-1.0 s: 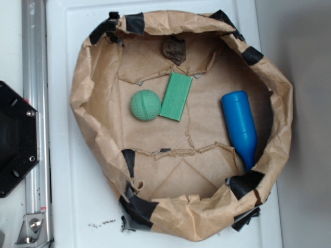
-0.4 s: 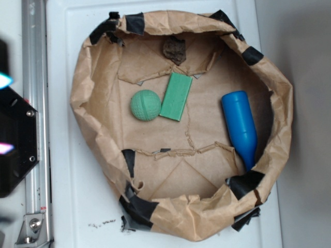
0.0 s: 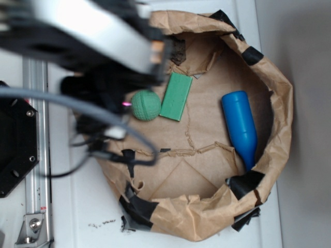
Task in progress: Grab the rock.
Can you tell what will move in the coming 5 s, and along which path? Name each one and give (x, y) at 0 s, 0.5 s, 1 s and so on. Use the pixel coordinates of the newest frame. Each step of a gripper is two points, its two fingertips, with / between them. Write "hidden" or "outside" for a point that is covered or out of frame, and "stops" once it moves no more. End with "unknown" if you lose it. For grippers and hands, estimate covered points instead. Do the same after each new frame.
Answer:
black robot gripper: (129, 42)/(130, 104) (186, 46)/(183, 102) (182, 70)/(175, 124) (178, 63)/(172, 116) (175, 56)/(170, 107) (161, 35)/(158, 82) (168, 30)/(162, 74) (175, 33)/(168, 69) (177, 41)/(171, 62) (199, 33)/(195, 58) (222, 41)/(221, 71)

